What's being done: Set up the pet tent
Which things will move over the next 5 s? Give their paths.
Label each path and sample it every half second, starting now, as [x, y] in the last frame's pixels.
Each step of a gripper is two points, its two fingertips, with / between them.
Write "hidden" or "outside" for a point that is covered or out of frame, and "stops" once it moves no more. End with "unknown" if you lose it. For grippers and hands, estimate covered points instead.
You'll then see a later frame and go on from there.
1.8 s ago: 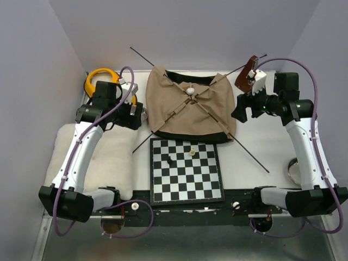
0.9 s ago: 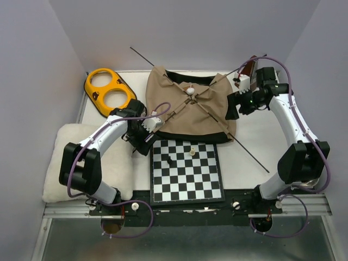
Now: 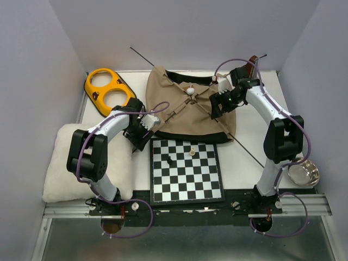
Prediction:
tan fabric pet tent with black poles: [191, 106] [193, 105] [196, 103] [201, 100] [204, 99] [206, 98] [207, 98] [207, 102] [207, 103] [207, 105] [206, 101]
robot's left gripper: [137, 144]/[143, 150] [142, 148]/[143, 148] [155, 134]/[155, 134] [166, 125]/[166, 125] [169, 126]/[169, 126] [172, 127]/[172, 127] [174, 127]/[174, 127] [172, 129]/[172, 129] [166, 132]/[167, 133] [162, 135]/[162, 135] [165, 132]/[165, 132]
robot's right gripper: [212, 118]/[221, 112] [211, 122]/[219, 116] [217, 128]/[220, 127] [219, 125]/[228, 113] [218, 115]/[224, 97] [186, 122]/[184, 107] [178, 122]/[175, 114] [175, 119]/[175, 119] [175, 120]/[175, 120] [181, 120]/[178, 111] [177, 121]/[178, 110]

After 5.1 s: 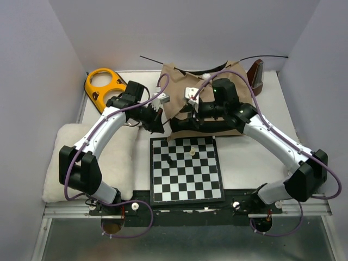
tan fabric pet tent with black poles: [206, 101] [209, 98] [214, 96] [222, 97] [227, 108] [228, 112] [228, 111] [230, 113] [231, 116] stops
robot's left gripper: [166, 131]/[166, 131] [169, 133]/[169, 133] [169, 132]/[169, 132] [159, 120]/[165, 128] [147, 115]/[155, 127] [161, 115]/[166, 127] [167, 116]/[170, 123] [168, 119]/[168, 119] [167, 114]/[167, 114] [168, 117]/[168, 117] [168, 118]/[168, 118]
robot's right gripper: [178, 124]/[179, 112] [171, 127]/[169, 118] [169, 128]/[167, 123] [167, 120]/[167, 120] [172, 103]/[172, 103] [174, 95]/[174, 95] [174, 95]/[174, 95] [183, 93]/[183, 93] [188, 106]/[188, 106] [188, 109]/[188, 109] [187, 110]/[187, 110]

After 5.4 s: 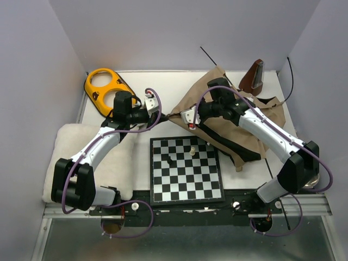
robot's left gripper: [168, 118]/[168, 118] [168, 120]/[168, 120] [167, 121]/[167, 121] [167, 121]/[167, 121] [168, 122]/[168, 122] [170, 122]/[170, 122] [172, 124]/[172, 124] [174, 124]/[175, 125] stops
robot's right gripper: [187, 111]/[187, 111] [187, 112]/[187, 112] [187, 112]/[187, 112] [187, 112]/[187, 112] [187, 113]/[187, 113] [187, 114]/[187, 114] [186, 116]/[186, 116] [185, 119]/[185, 119] stops

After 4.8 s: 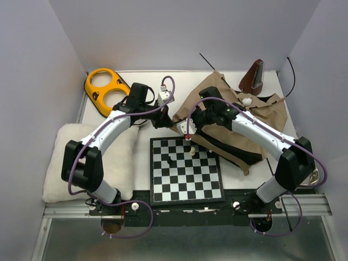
tan fabric pet tent with black poles: [235, 119] [237, 118] [237, 118] [233, 119] [229, 119] [224, 120] [225, 119] [224, 118] [208, 117] [196, 117] [192, 116]
robot's left gripper: [174, 125]/[174, 125] [176, 124]/[176, 124] [179, 122]/[180, 123] [180, 124]/[181, 125] [178, 129]/[178, 129] [172, 128]/[172, 128] [176, 122]/[177, 124] [182, 121]/[182, 121] [168, 121]/[168, 121] [157, 120]/[157, 120] [172, 103]/[175, 118]
robot's right gripper: [184, 120]/[184, 120] [184, 120]/[184, 120] [183, 122]/[183, 122] [181, 124]/[181, 124] [181, 124]/[181, 124] [185, 119]/[185, 119] [187, 116]/[187, 116] [186, 117]/[186, 117] [185, 115]/[185, 101] [188, 78]/[197, 68] [203, 47]/[205, 58]

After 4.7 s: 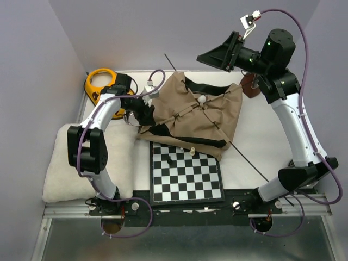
tan fabric pet tent with black poles: [192, 116] [192, 117] [192, 117] [192, 117] [191, 116] [185, 118] [180, 120] [182, 122] stops
robot's left gripper: [153, 114]/[157, 124] [183, 99]/[186, 114] [171, 83]/[180, 95] [159, 89]/[167, 96] [161, 103]/[161, 103] [155, 110]/[155, 110] [155, 117]/[155, 117] stops
robot's right gripper: [197, 58]/[202, 61] [212, 40]/[212, 52] [215, 44]/[216, 53] [225, 123]/[237, 115] [240, 162]/[245, 155] [235, 139]/[235, 139] [219, 125]/[219, 125] [250, 134]/[255, 120] [257, 161]/[259, 154] [250, 147]/[252, 139] [253, 163]/[258, 151]

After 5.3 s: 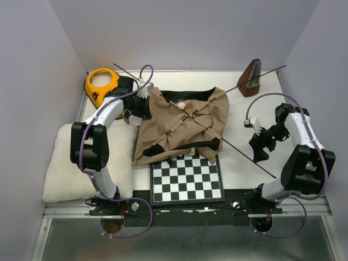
tan fabric pet tent with black poles: [183, 123] [183, 123] [181, 123] [178, 122] [180, 117] [186, 116] [185, 126] [181, 136] [181, 140] stops
white chess piece: [192, 151] [192, 151] [192, 151] [192, 151] [192, 151] [192, 151] hidden [201, 166] [202, 172] stops
robot's left gripper: [152, 117]/[152, 117] [152, 118]/[152, 118] [152, 119]/[152, 119] [152, 124]/[152, 124] [151, 110]/[159, 117] [186, 99]/[189, 109] [165, 116]/[172, 133] [184, 112]/[186, 127] [197, 105]/[198, 116] [237, 133]/[234, 142] [231, 141]/[231, 142]
robot's right gripper: [254, 161]/[258, 149] [241, 163]/[244, 148] [251, 172]/[252, 169] [233, 149]/[233, 149] [224, 138]/[224, 138] [224, 136]/[224, 136] [226, 134]/[226, 134] [223, 135]/[220, 123] [244, 127]/[250, 112] [254, 148]/[261, 140] [252, 151]/[260, 142]

